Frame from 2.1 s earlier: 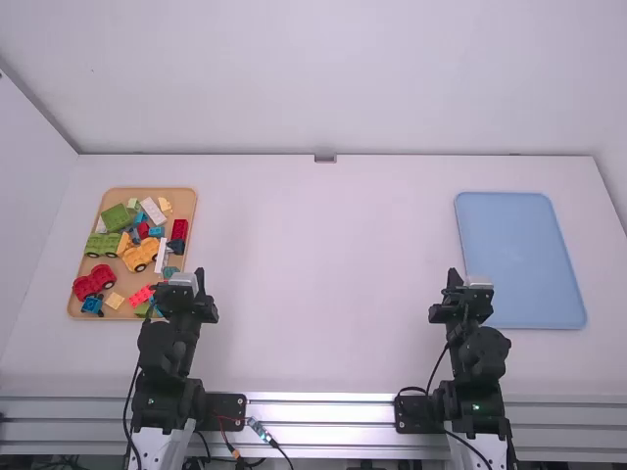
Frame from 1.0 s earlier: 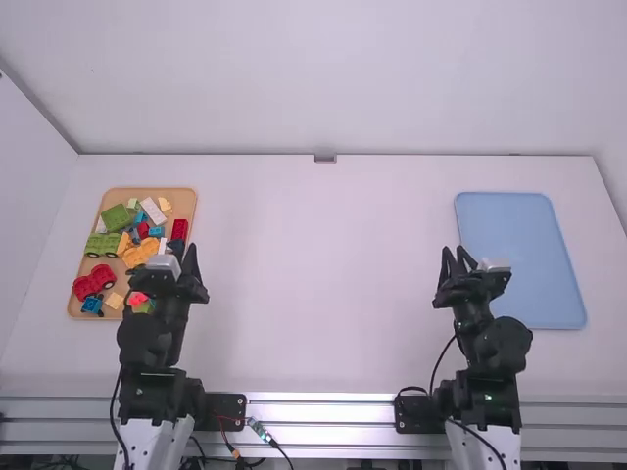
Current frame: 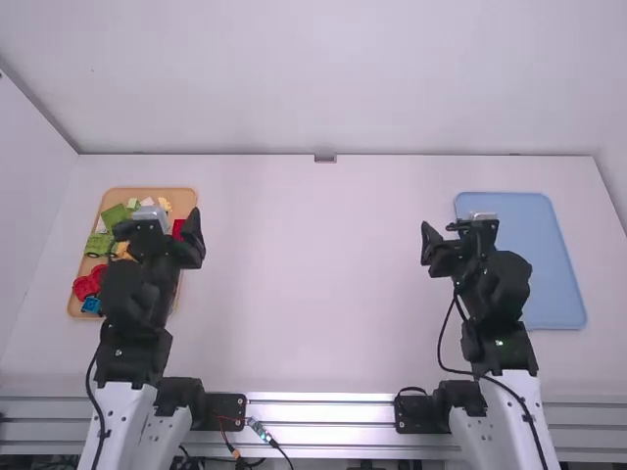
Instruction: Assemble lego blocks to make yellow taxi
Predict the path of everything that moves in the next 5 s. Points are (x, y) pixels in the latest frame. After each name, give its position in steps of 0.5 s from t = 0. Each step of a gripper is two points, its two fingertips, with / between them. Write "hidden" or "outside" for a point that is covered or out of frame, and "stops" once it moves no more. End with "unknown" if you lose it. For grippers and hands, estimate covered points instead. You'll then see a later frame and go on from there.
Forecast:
robot's left gripper: (167, 212)/(195, 211) (178, 225)/(215, 222) (182, 229)/(224, 225) (179, 226)/(222, 221) (181, 225)/(223, 221) (169, 234)/(210, 222) (139, 227)/(177, 205) (114, 245)/(148, 219) (94, 265)/(128, 238) (103, 263)/(141, 244) (115, 249)/(154, 244)
robot's right gripper: (425, 222)/(457, 219) (402, 232)/(440, 229) (402, 225)/(444, 225) (401, 227)/(443, 225) (393, 239)/(434, 237) (368, 221)/(409, 211) (374, 222)/(414, 212) (378, 222)/(419, 213) (366, 226)/(406, 215) stops

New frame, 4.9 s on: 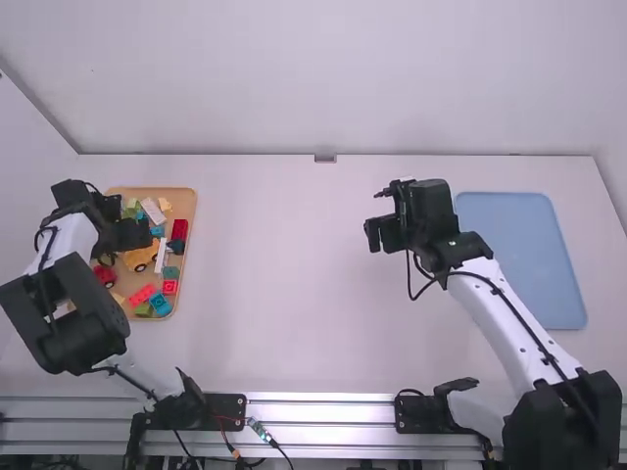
robot's left gripper: (111, 245)/(150, 236) (121, 243)/(158, 248) (131, 242)/(164, 251) (129, 244)/(163, 253) (130, 250)/(165, 256) (126, 242)/(161, 245) (113, 253)/(145, 253) (121, 262)/(152, 265) (123, 258)/(155, 264) (128, 258)/(157, 265) (130, 257)/(155, 263)
robot's right gripper: (365, 226)/(405, 215) (372, 221)/(412, 211) (372, 218)/(412, 208) (372, 215)/(413, 205) (372, 215)/(413, 205) (366, 214)/(407, 203) stops

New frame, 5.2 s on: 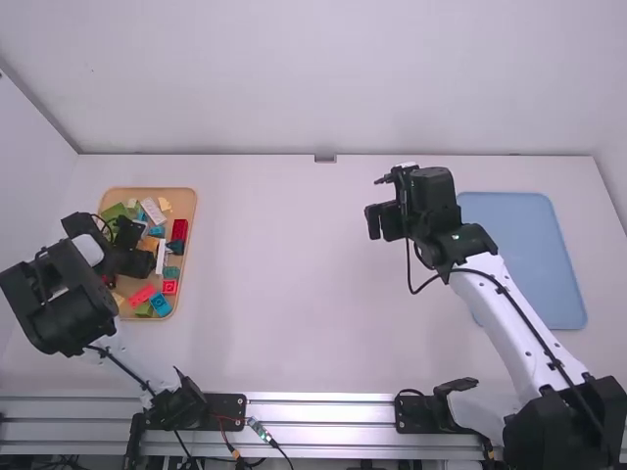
yellow lego car base: (140, 254) (134, 243) (166, 223) (250, 234) (291, 269) (299, 272) (301, 266) (306, 267) (313, 279) (311, 288) (310, 289)
robot's left gripper: (133, 259)/(154, 264) (125, 254)/(146, 256) (141, 230)/(161, 235) (241, 230)/(252, 248) (279, 259)/(282, 280) (289, 256)/(292, 278) (287, 259)/(293, 279) (295, 258)/(298, 278) (300, 275)/(301, 296) (302, 279)/(302, 300) (295, 259)/(299, 296)
robot's right gripper: (366, 212)/(408, 200) (367, 214)/(408, 202) (367, 215)/(408, 202) (379, 218)/(421, 208) (392, 218)/(433, 212) (382, 226)/(423, 217) (375, 232)/(415, 221) stops

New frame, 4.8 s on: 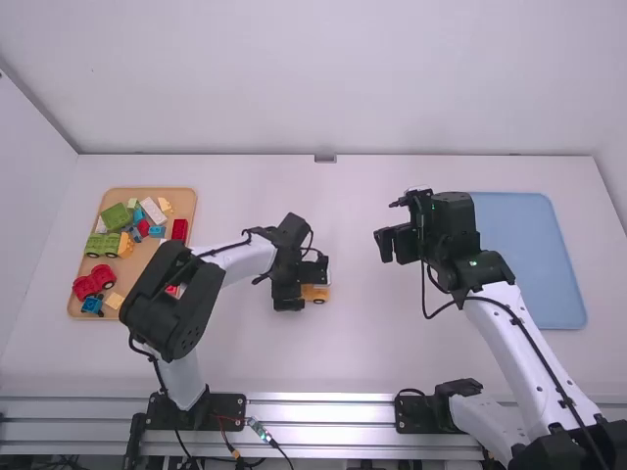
robot's left gripper: (296, 272)/(298, 308) (272, 225)/(288, 265) (170, 233)/(214, 241) (139, 258)/(180, 238) (114, 287)/(146, 254) (101, 301)/(128, 268) (113, 313)/(138, 280) (110, 312)/(136, 280) (101, 317)/(123, 288) (112, 310)/(133, 283) (112, 309)/(130, 288)
robot's right gripper: (375, 234)/(415, 222) (377, 233)/(418, 218) (361, 256)/(398, 232) (357, 247)/(396, 226) stops

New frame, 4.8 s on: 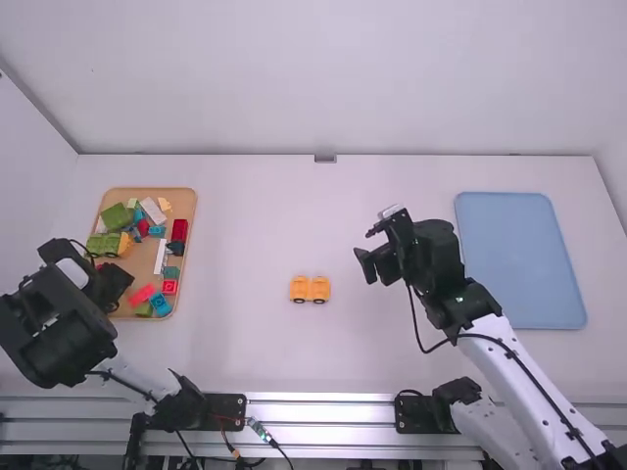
robot's left gripper: (112, 305)/(129, 283) (115, 307)/(127, 291) (114, 307)/(123, 296) (118, 308)/(123, 301) (143, 261)/(150, 255) (223, 247)/(232, 247) (229, 265)/(238, 261) (243, 286)/(249, 279) (242, 294)/(246, 286) (241, 303)/(245, 296) (259, 285)/(261, 277)
robot's right gripper: (355, 250)/(393, 228) (355, 250)/(393, 228) (355, 251)/(393, 229) (355, 251)/(393, 229) (355, 251)/(393, 228) (378, 249)/(422, 237) (377, 247)/(421, 238) (373, 246)/(416, 238) stops

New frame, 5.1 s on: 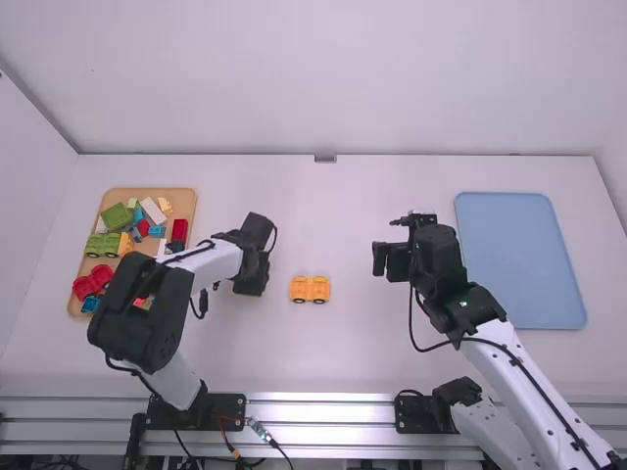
robot's left gripper: (258, 286)/(260, 278) (254, 291)/(255, 283) (257, 298)/(259, 289) (261, 298)/(266, 278) (247, 277)/(258, 260) (241, 232)/(281, 228) (264, 223)/(284, 254) (252, 228)/(264, 267) (253, 269)/(252, 308) (260, 267)/(252, 303) (260, 272)/(253, 305)
robot's right gripper: (374, 244)/(416, 241) (374, 244)/(416, 240) (374, 244)/(417, 240) (374, 245)/(417, 240) (369, 247)/(412, 239) (372, 243)/(415, 235) (359, 252)/(397, 232) (342, 264)/(365, 233) (330, 281)/(342, 245) (320, 291)/(328, 253) (320, 291)/(328, 253)

